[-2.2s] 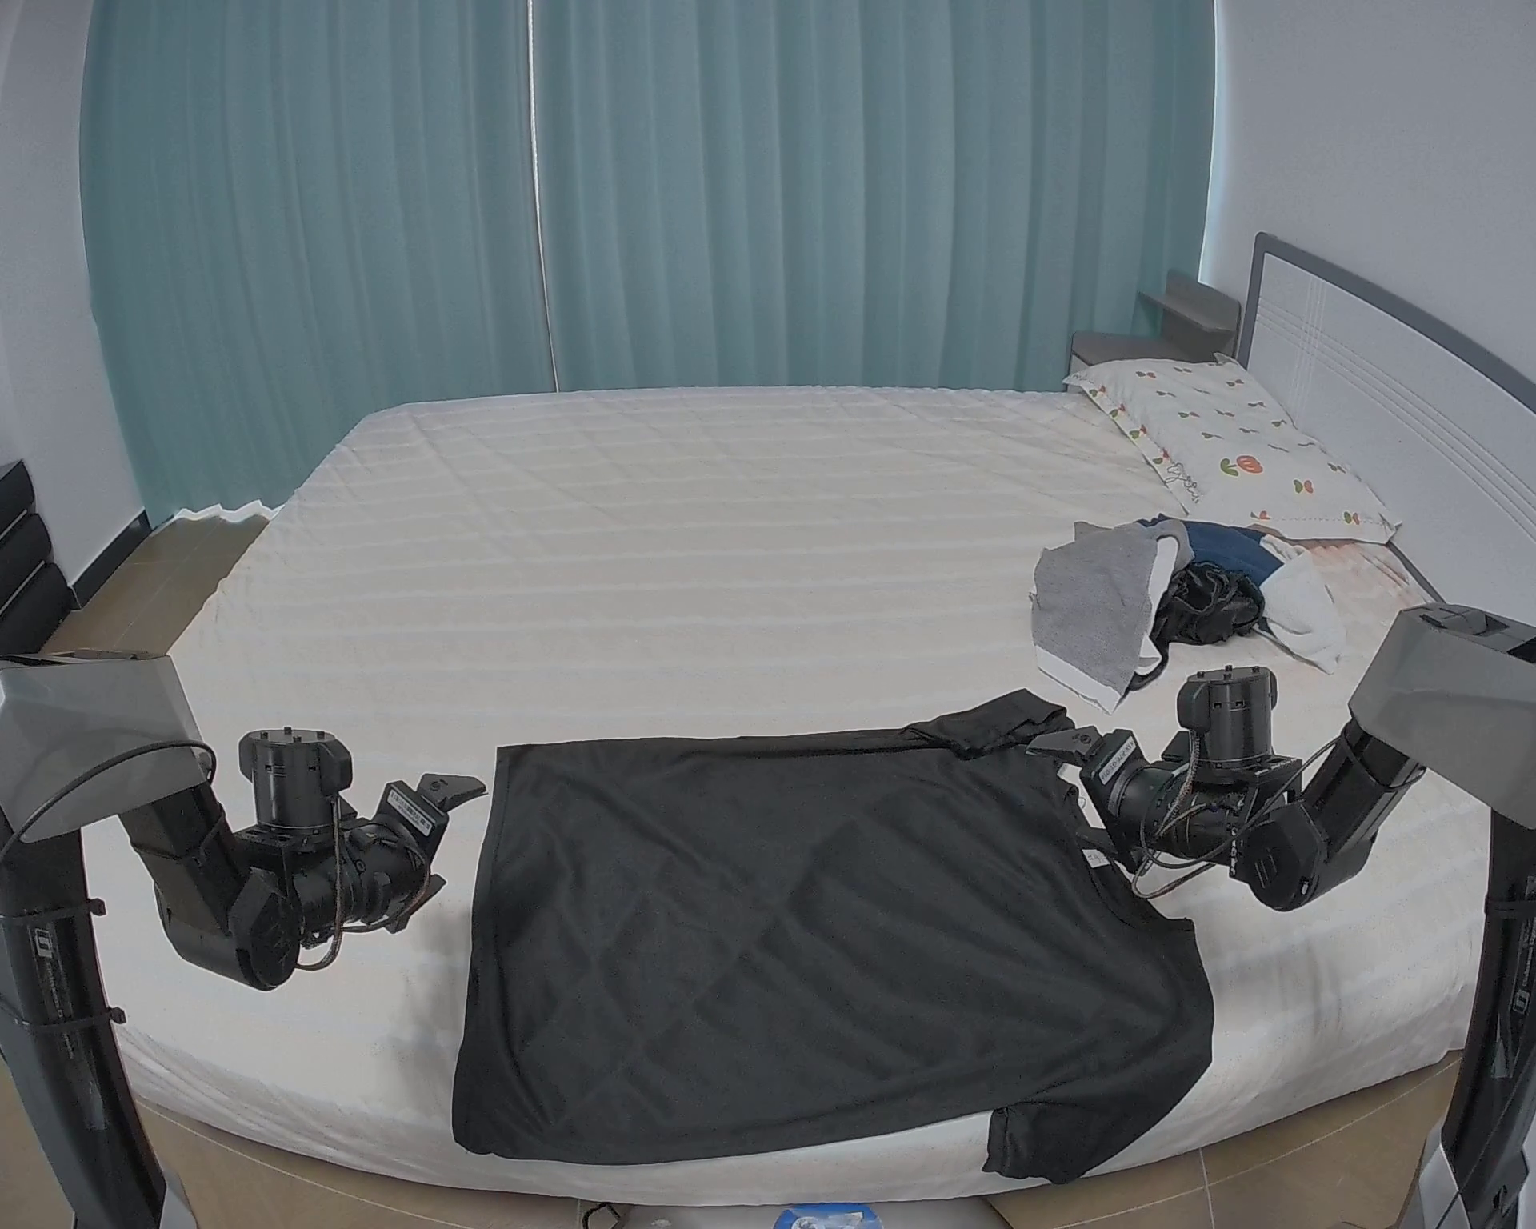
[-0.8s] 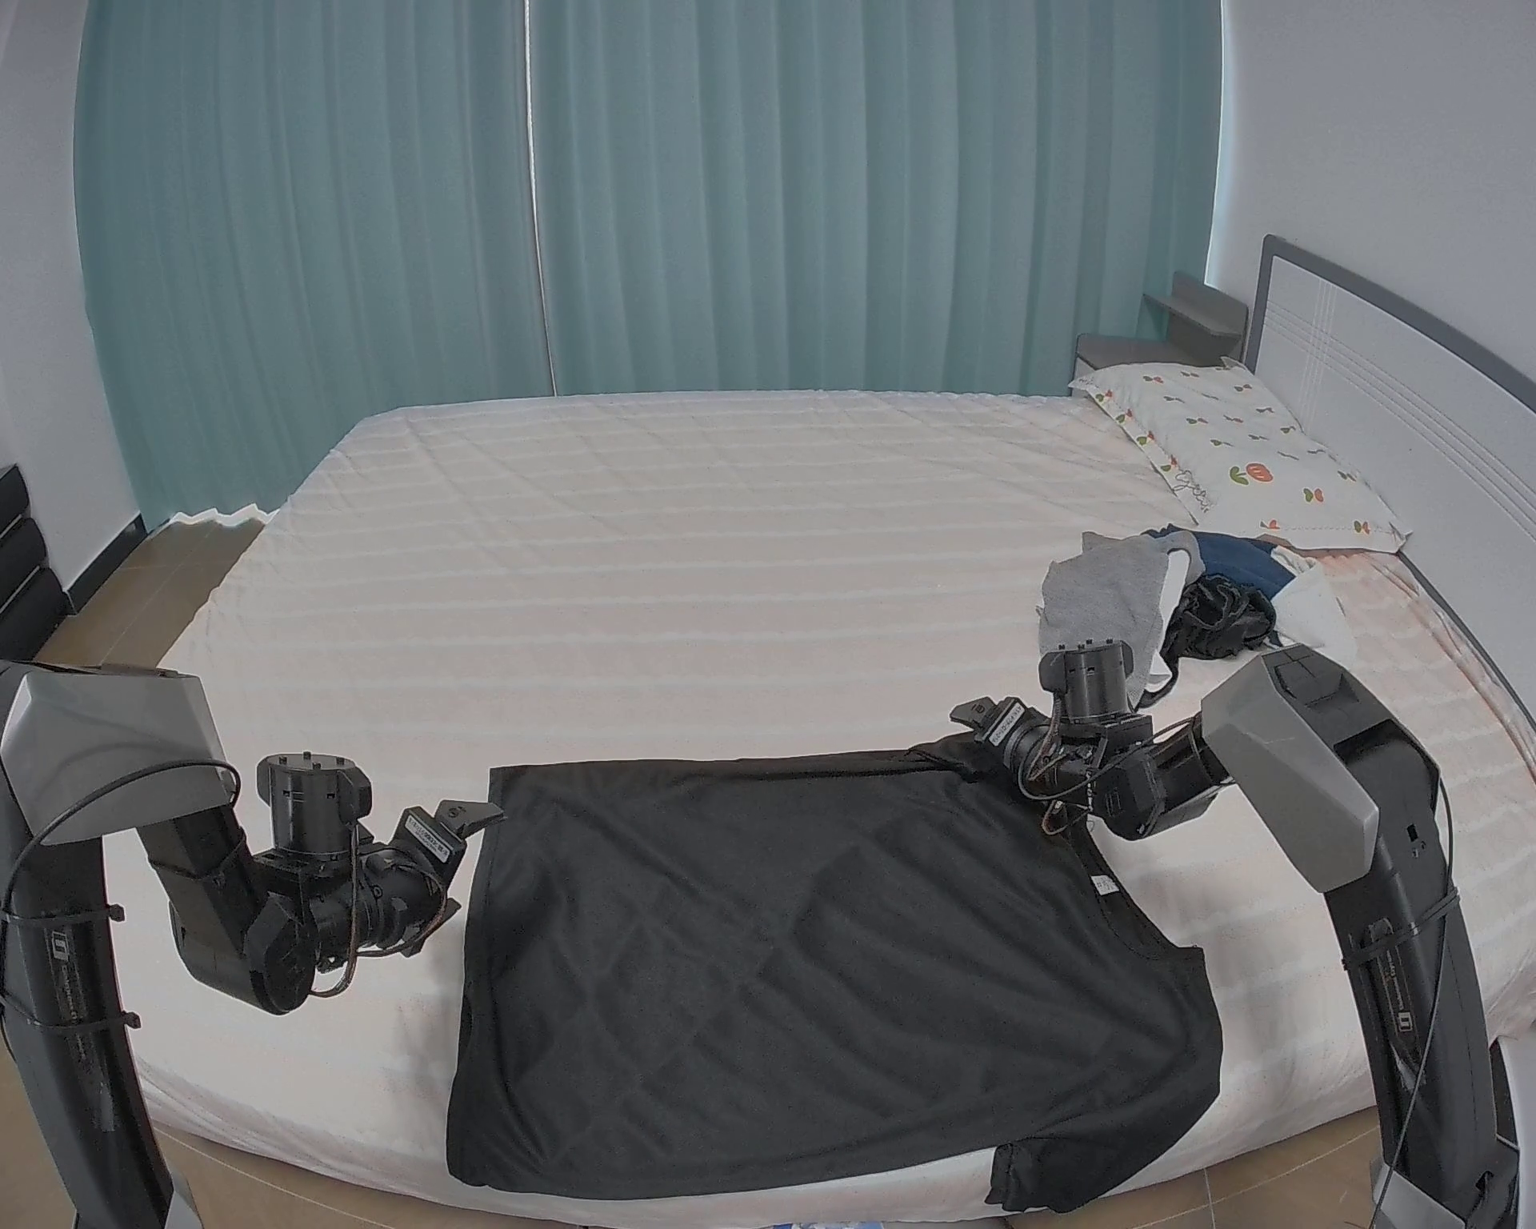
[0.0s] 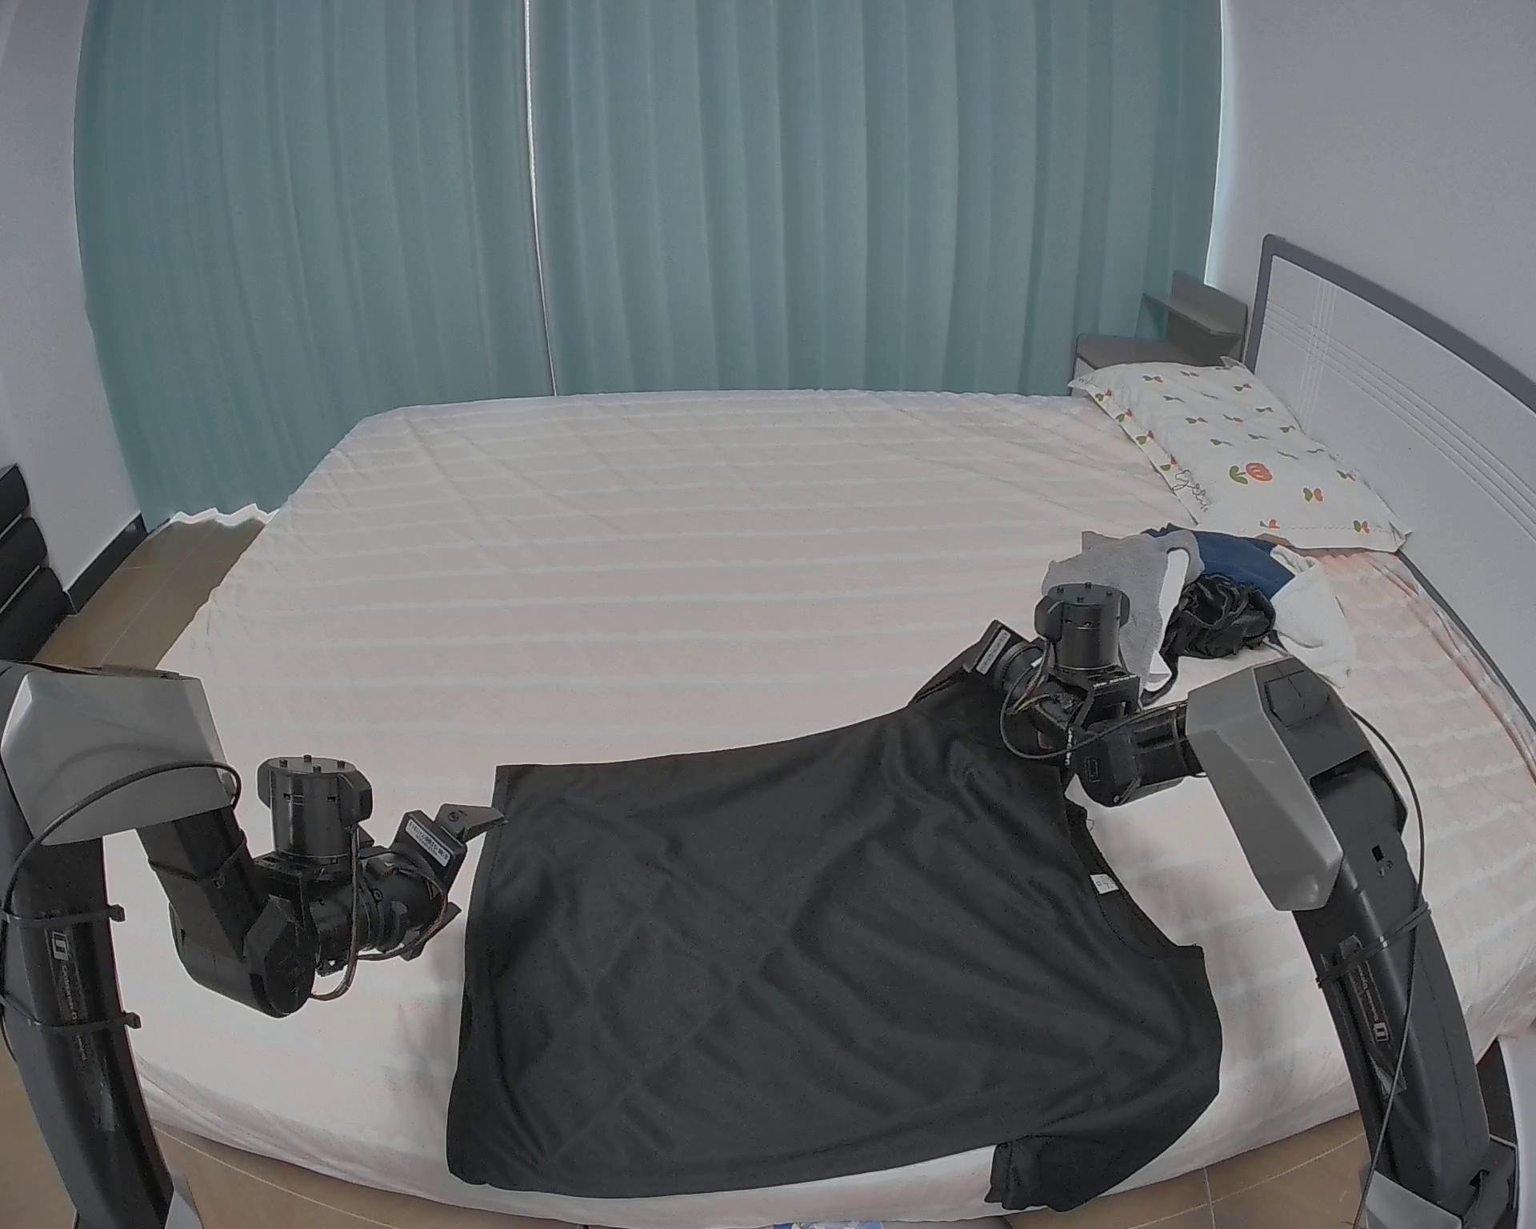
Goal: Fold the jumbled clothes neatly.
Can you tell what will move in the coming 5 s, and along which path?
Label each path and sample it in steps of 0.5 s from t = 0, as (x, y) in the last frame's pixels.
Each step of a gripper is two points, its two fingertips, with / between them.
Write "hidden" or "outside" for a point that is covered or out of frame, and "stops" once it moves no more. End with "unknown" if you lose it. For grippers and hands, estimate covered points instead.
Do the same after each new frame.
robot's right gripper: (989, 637)/(992, 639) (964, 633)/(1033, 673) (1026, 648)/(1090, 691) (1048, 698)/(1110, 740) (1046, 714)/(1082, 739) (1076, 663)/(1079, 665) (1040, 686)/(1095, 729) (1034, 711)/(1073, 742) (1072, 673)/(1075, 676) (1040, 663)/(1093, 703) (1072, 703)/(1130, 753)

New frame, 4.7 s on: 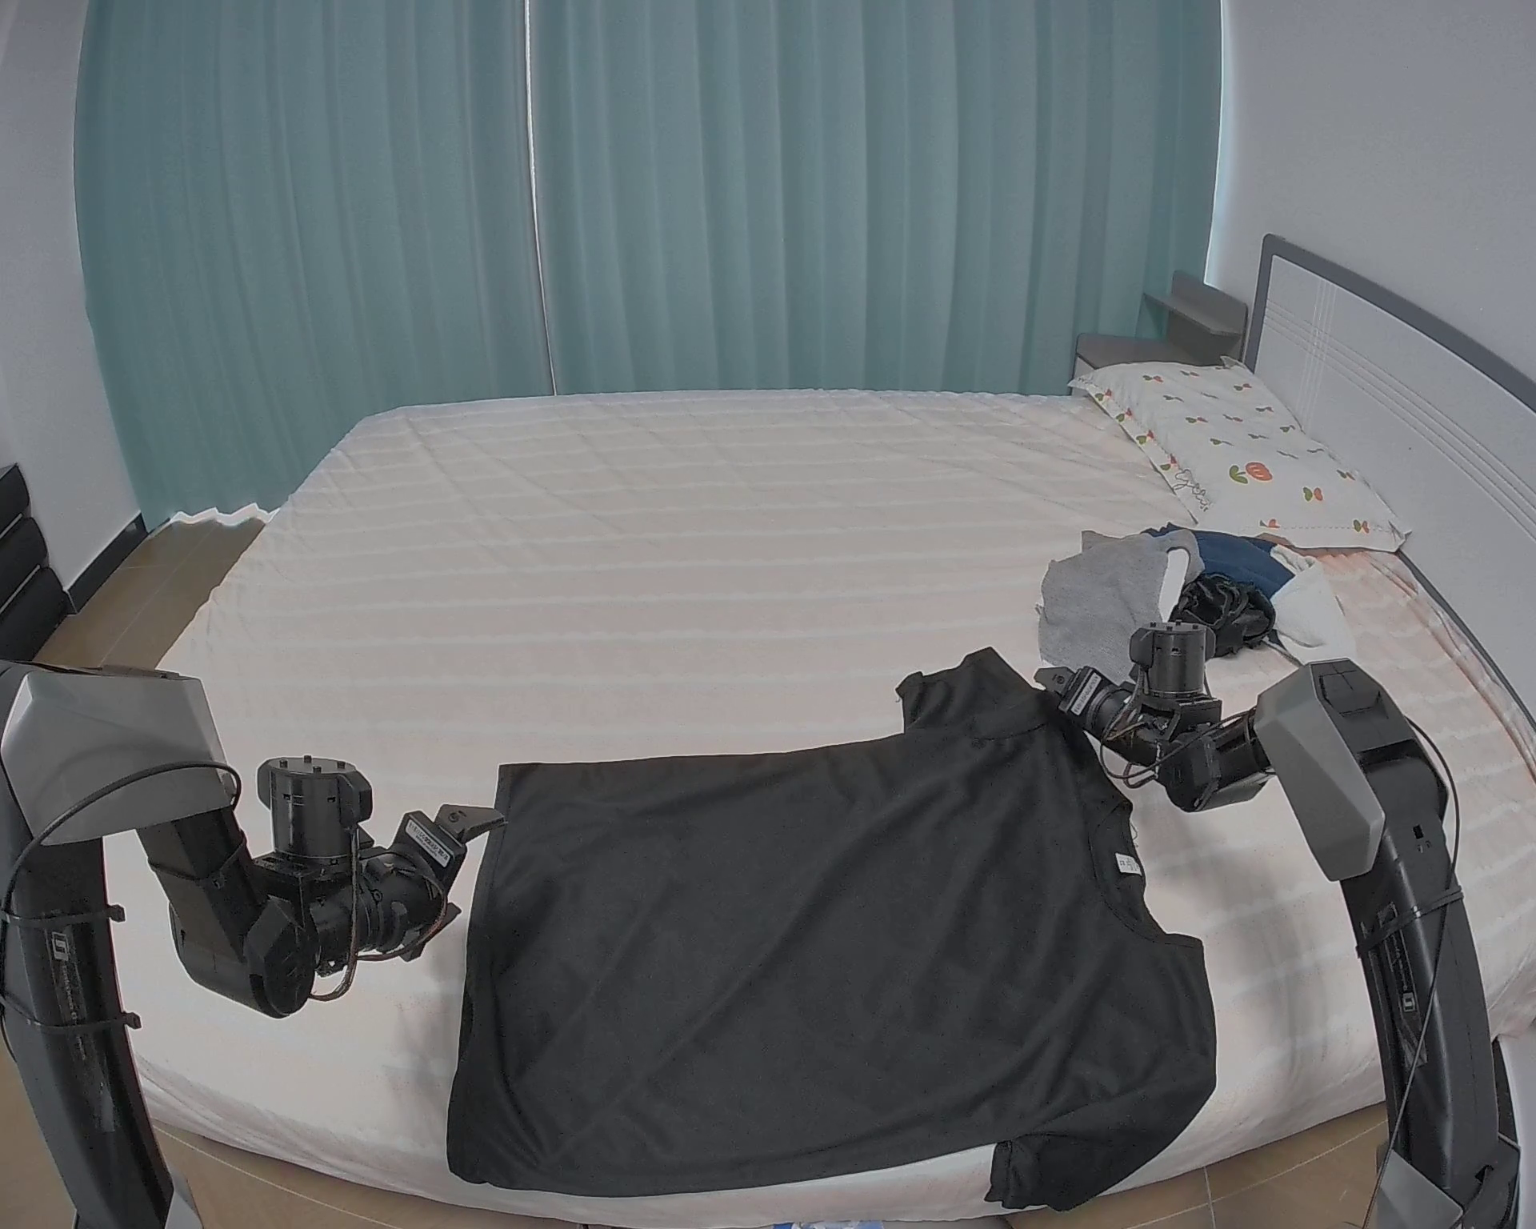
black T-shirt: (847, 951) (847, 951) (846, 942) (845, 927) (845, 912) (844, 902) stops
robot's left gripper: (457, 904)/(499, 818) (457, 904)/(500, 818) (460, 906)/(502, 820) (454, 947)/(510, 874) (448, 1040)/(538, 1013) (447, 1068)/(547, 1052) (479, 1067)/(484, 1066) (431, 1071)/(436, 1071) (429, 1067)/(435, 1067) (431, 1065)/(437, 1065) (440, 1074)/(446, 1073)
robot's right gripper: (1047, 668)/(1106, 714) (1094, 735)/(1150, 791) (1133, 801)/(1185, 864) (1141, 824)/(1190, 889) (1139, 831)/(1188, 895) (1136, 835)/(1187, 898) (1136, 868)/(1198, 912) (1147, 923)/(1217, 945) (1123, 944)/(1195, 963) (1159, 962)/(1163, 963) (1183, 960)/(1196, 962)

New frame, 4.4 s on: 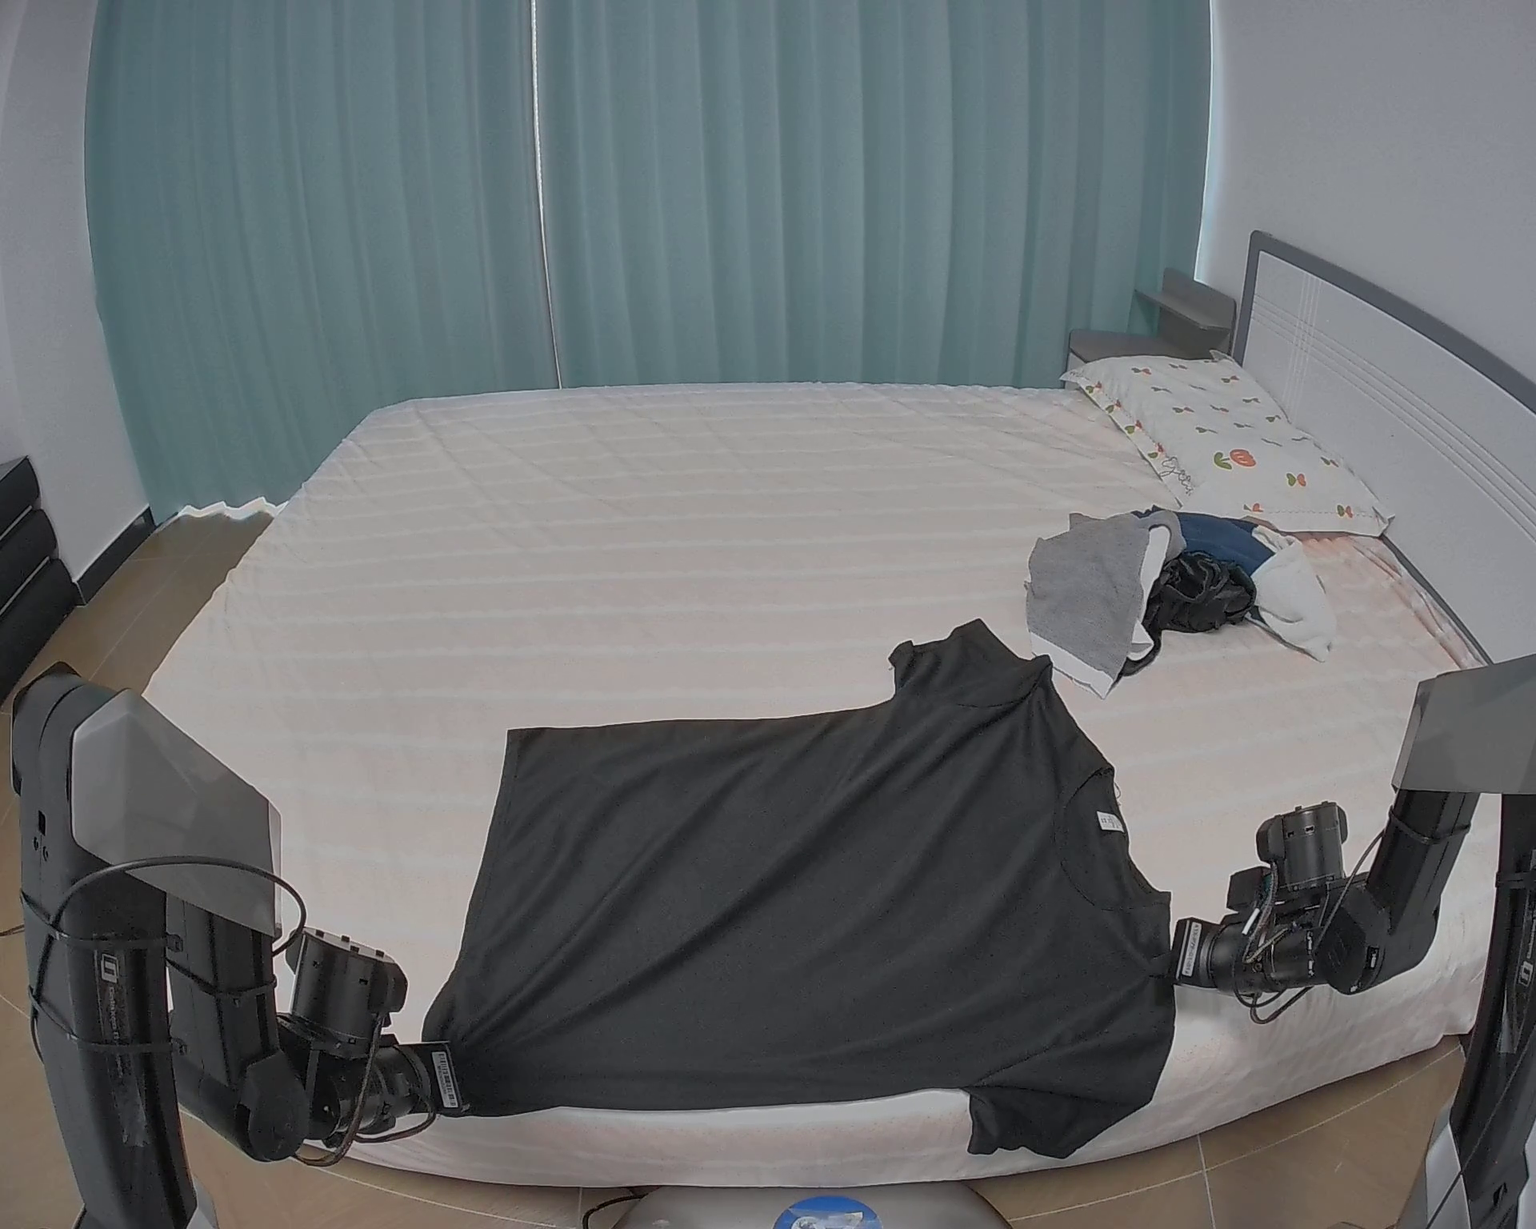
black T-shirt: (830, 900) (833, 901) (835, 902) (838, 903) (833, 855) (833, 842) stops
robot's left gripper: (431, 1066)/(437, 1066) (440, 1072)/(446, 1072) (402, 1055)/(499, 1046) (429, 1067)/(511, 1031) (436, 1084)/(519, 1050) (442, 1037)/(537, 1048) (454, 1028)/(545, 1037) (460, 1017)/(538, 1023) (466, 1033)/(471, 1033) (433, 1014)/(438, 1014) (430, 1016)/(434, 1016)
robot's right gripper: (1156, 959)/(1160, 960) (1187, 962)/(1191, 962) (1143, 927)/(1216, 946) (1139, 950)/(1212, 971) (1135, 965)/(1205, 990) (1133, 961)/(1202, 987) (1126, 965)/(1195, 990) (1125, 964)/(1195, 989) (1126, 963)/(1196, 988) (1124, 942)/(1191, 970) (1120, 904)/(1187, 938)

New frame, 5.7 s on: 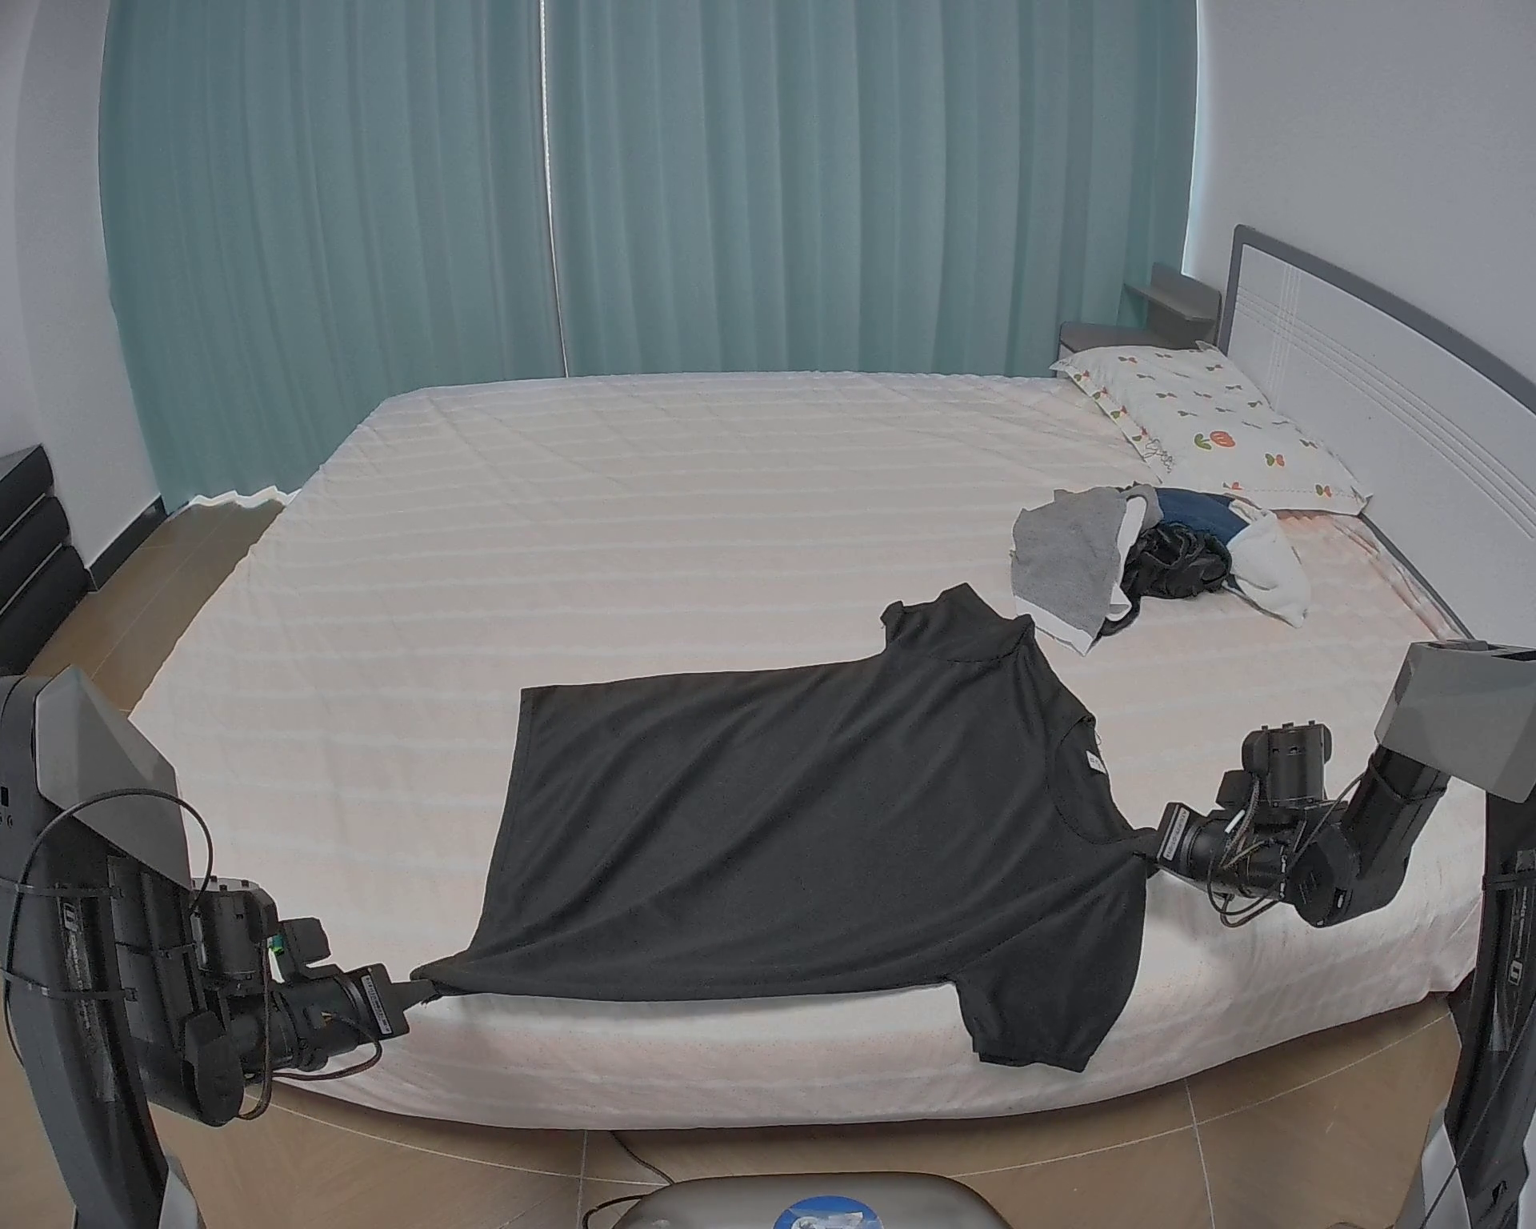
black T-shirt: (826, 828) (824, 827) (823, 826) (823, 826) (826, 827) (828, 836) (828, 849) (828, 862) (826, 888) (828, 895) (830, 850)
robot's left gripper: (425, 986)/(429, 985) (425, 982)/(429, 981) (425, 981)/(429, 980) (425, 981)/(429, 980) (424, 980)/(429, 979) (414, 977)/(419, 976) (386, 976)/(390, 975) (400, 1017)/(405, 1018) (407, 1072)/(412, 1073) (405, 1076)/(410, 1078) (408, 973)/(414, 972)
robot's right gripper: (1144, 839)/(1147, 840) (1108, 819)/(1161, 851) (1109, 910)/(1173, 929) (1076, 931)/(1146, 942) (1114, 936)/(1118, 936) (1151, 951)/(1155, 952) (1173, 987)/(1177, 987) (1188, 1011)/(1192, 1011) (1199, 1031)/(1202, 1030) (1206, 1037)/(1210, 1036) (1211, 924)/(1215, 924)

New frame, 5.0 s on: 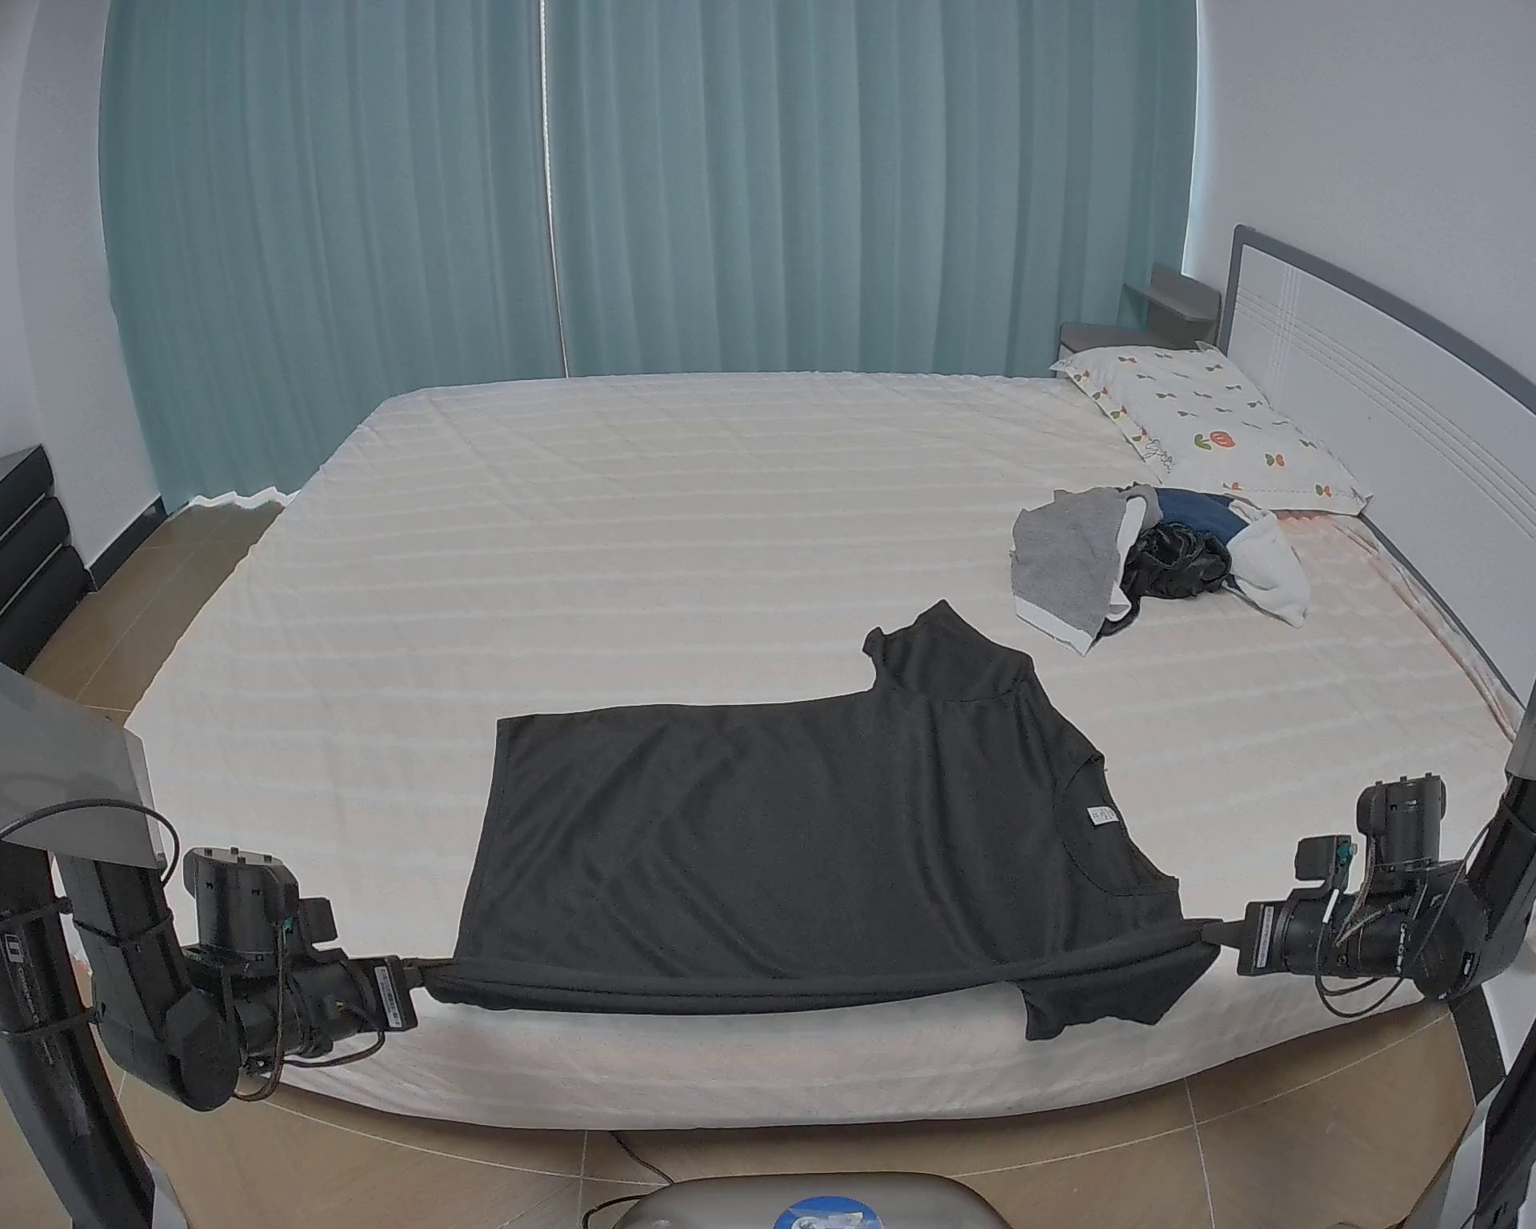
black T-shirt: (830, 850) (826, 838) (825, 834) (824, 830) (823, 828) (823, 828) (823, 833) (826, 891) (826, 905) stops
robot's left gripper: (408, 973)/(414, 972) (429, 897)/(434, 895) (454, 849)/(458, 847) (466, 855)/(470, 853) (476, 856)/(480, 853) (437, 877)/(508, 831) (419, 888)/(470, 813) (443, 915)/(496, 840) (442, 957)/(504, 889) (494, 975)/(568, 915) (478, 936)/(552, 879)
robot's right gripper: (1211, 924)/(1215, 924) (1191, 848)/(1194, 848) (1158, 813)/(1162, 814) (1125, 802)/(1129, 803) (1114, 808)/(1118, 810) (1084, 780)/(1149, 817) (1132, 743)/(1170, 826) (1131, 769)/(1163, 852) (1120, 794)/(1155, 874) stops

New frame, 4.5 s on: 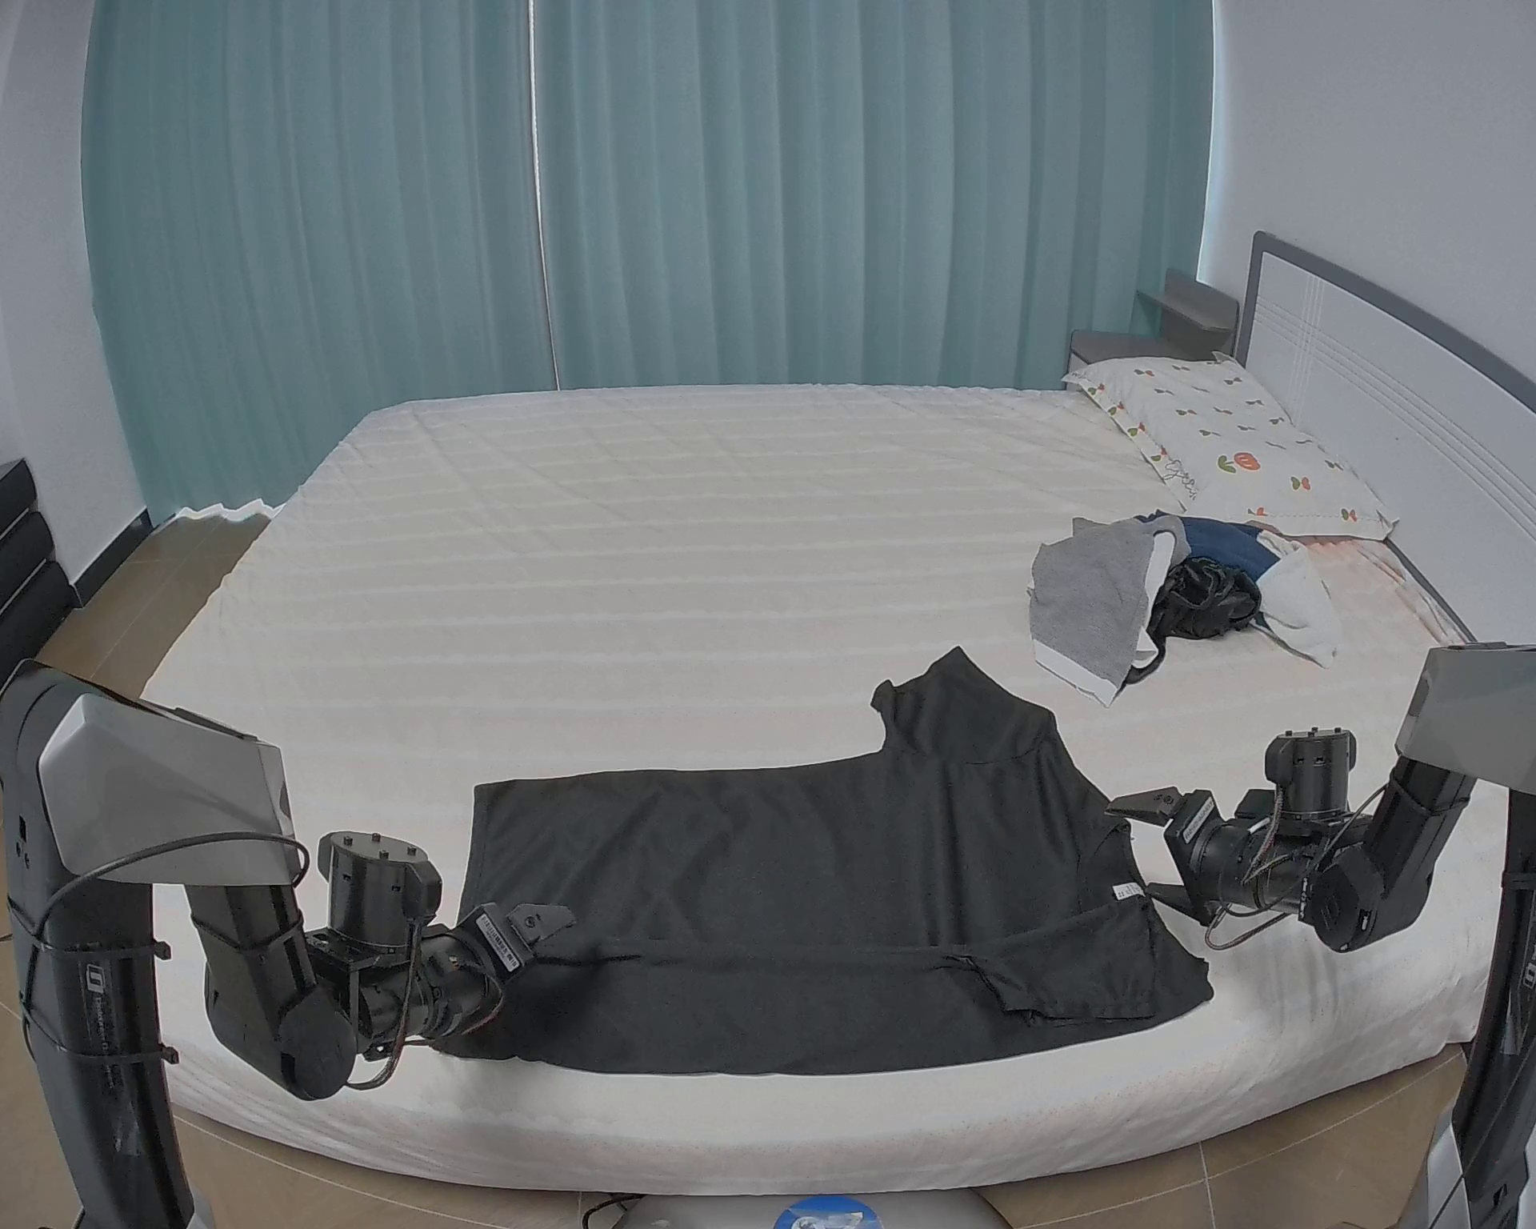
robot's left gripper: (494, 975)/(568, 915) (478, 936)/(552, 879) (437, 893)/(493, 823) (434, 895)/(493, 832) (441, 923)/(509, 871) stops
robot's right gripper: (1115, 802)/(1152, 879) (1114, 803)/(1151, 881) (1114, 804)/(1150, 881) (1115, 799)/(1152, 877) (1126, 793)/(1170, 863) (1090, 850)/(1151, 893) (1090, 849)/(1151, 885) (1082, 875)/(1147, 901) (1119, 898)/(1123, 900) (1126, 862)/(1129, 864) (1123, 868)/(1126, 870)

